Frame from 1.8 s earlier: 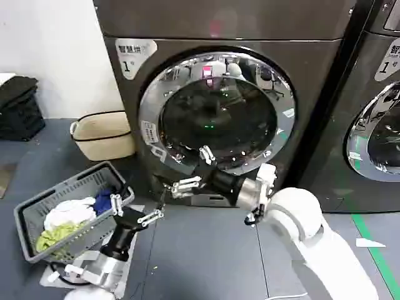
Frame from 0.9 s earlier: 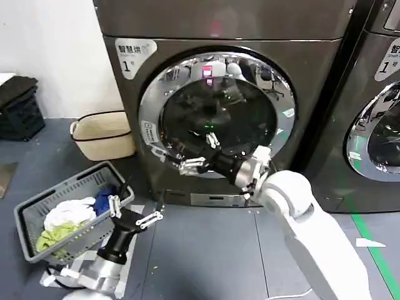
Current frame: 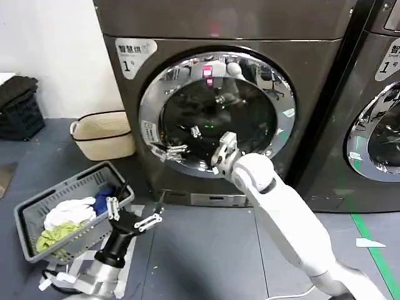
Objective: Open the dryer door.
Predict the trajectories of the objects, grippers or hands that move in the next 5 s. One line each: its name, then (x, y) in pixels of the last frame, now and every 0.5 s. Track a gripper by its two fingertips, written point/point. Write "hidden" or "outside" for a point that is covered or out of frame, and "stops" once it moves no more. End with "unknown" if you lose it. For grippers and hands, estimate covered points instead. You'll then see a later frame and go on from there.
round chrome-rimmed glass dryer door: (217, 114) (217, 114) (217, 114) (217, 114) (217, 114) (217, 114) (217, 114) (214, 117) (211, 124) (212, 130) (217, 139)
left gripper: (129, 180)/(164, 191) (127, 180)/(164, 191) (127, 180)/(164, 191) (127, 179)/(164, 191) (127, 179)/(164, 191) (128, 180)/(164, 193) (124, 181)/(161, 194) (106, 187)/(146, 196) (72, 178)/(111, 186) (67, 164)/(102, 174) (88, 151)/(118, 165)
right gripper: (151, 143)/(177, 126) (149, 141)/(173, 124) (148, 140)/(169, 124) (143, 141)/(164, 124) (140, 142)/(161, 123) (137, 143)/(159, 122) (134, 147)/(156, 124) (128, 153)/(152, 130) (132, 176)/(151, 146) (137, 191)/(154, 157) (149, 211)/(163, 170)

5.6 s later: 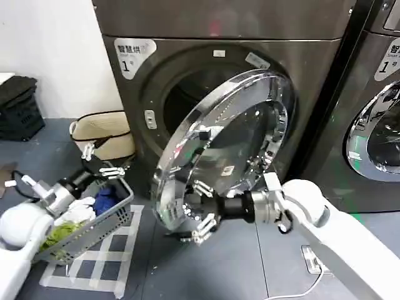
round chrome-rimmed glass dryer door: (223, 149) (226, 153) (230, 158) (234, 163) (246, 171) (283, 184) (337, 192) (358, 187) (371, 177) (372, 172) (372, 168)
left gripper: (112, 136)/(136, 154) (142, 141)/(159, 165) (172, 146)/(183, 176) (201, 152)/(206, 186) (223, 151)/(229, 189) (252, 154)/(263, 194) (290, 160)/(302, 197) (325, 166)/(337, 206) (347, 168)/(361, 208) (335, 163)/(352, 200) (323, 158)/(343, 193)
right gripper: (164, 236)/(174, 186) (236, 231)/(240, 205) (308, 226)/(306, 224) (379, 222)/(373, 242) outside outside outside outside outside outside outside

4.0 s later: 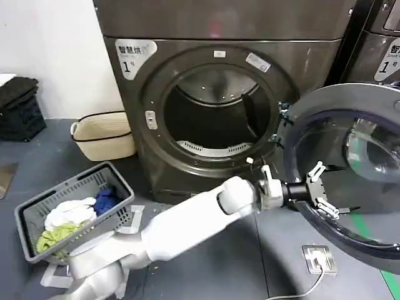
round chrome-rimmed glass dryer door: (371, 177) (372, 172) (372, 168) (373, 163) stops
left gripper: (347, 168)/(361, 208) (335, 163)/(352, 200) (323, 158)/(343, 193) (311, 152)/(334, 185) (244, 149)/(273, 173) (181, 150)/(208, 168) (128, 159)/(150, 166) (99, 170)/(115, 164) (80, 182)/(94, 167) (69, 189)/(82, 170) (66, 192)/(78, 174)

